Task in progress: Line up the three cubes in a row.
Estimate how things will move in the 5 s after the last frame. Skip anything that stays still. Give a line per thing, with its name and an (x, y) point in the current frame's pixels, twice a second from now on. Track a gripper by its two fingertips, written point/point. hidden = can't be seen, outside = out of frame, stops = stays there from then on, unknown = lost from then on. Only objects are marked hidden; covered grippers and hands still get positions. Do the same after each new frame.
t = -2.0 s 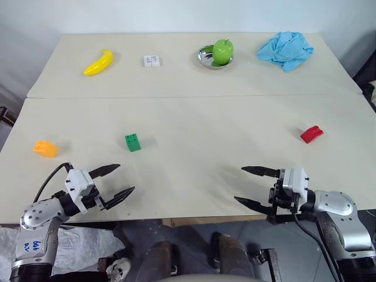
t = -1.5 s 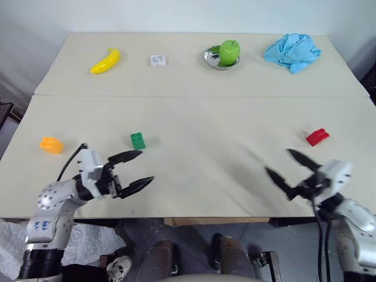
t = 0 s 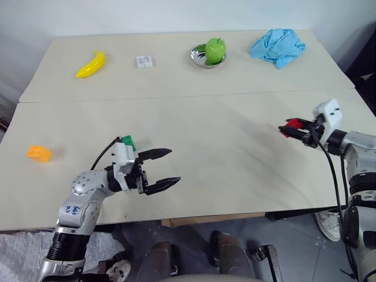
red toy block: (291, 127) (234, 149) (231, 152) (233, 153) (236, 153) stops
green toy block: (128, 144) (130, 143) (128, 144) (131, 143) (135, 142) (136, 141) (141, 139) (159, 133) (201, 147) (207, 150) (205, 151)
orange toy block: (39, 153) (42, 151) (40, 152) (43, 150) (48, 147) (50, 146) (52, 145) (52, 145) (47, 146) (51, 144) (51, 144)
left gripper: (172, 150)/(181, 177) (153, 168)/(160, 193) (135, 169)/(146, 192) (90, 168)/(112, 180) (87, 164)/(113, 167) (113, 144)/(140, 144) (131, 140)/(155, 139) (152, 132)/(164, 139) (199, 141)/(203, 153) (206, 145)/(208, 156) (201, 143)/(202, 166)
right gripper: (286, 120)/(278, 127) (223, 145)/(224, 158) (220, 143)/(223, 165) (244, 134)/(241, 163) (252, 151)/(242, 177) (249, 150)/(241, 178) (247, 152)/(240, 179) (254, 159)/(244, 186) (268, 167)/(255, 192) (278, 165)/(264, 190) (274, 161)/(261, 187)

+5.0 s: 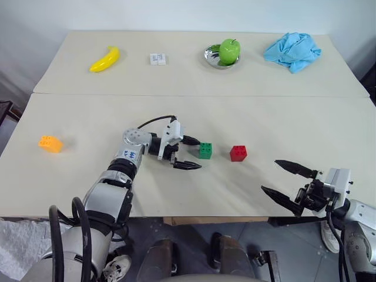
orange toy block: (51, 144) (51, 144) (51, 144) (49, 145) (47, 146) (51, 144) (48, 146) (43, 150) (81, 146) (151, 143) (169, 151)
left gripper: (201, 143)/(202, 166) (206, 143)/(207, 163) (207, 146)/(208, 161) (195, 141)/(196, 160) (132, 149)/(144, 166) (26, 196)/(59, 190) (22, 176)/(52, 172) (30, 148)/(55, 148) (78, 142)/(94, 146) (156, 138)/(160, 150) (176, 146)/(176, 160)
right gripper: (274, 161)/(261, 187) (271, 162)/(258, 187) (272, 164)/(258, 189) (271, 163)/(257, 188) (258, 154)/(247, 181) (232, 142)/(225, 174) (231, 146)/(224, 176) (234, 149)/(225, 178) (242, 154)/(231, 182) (253, 159)/(241, 186) (257, 159)/(243, 187)

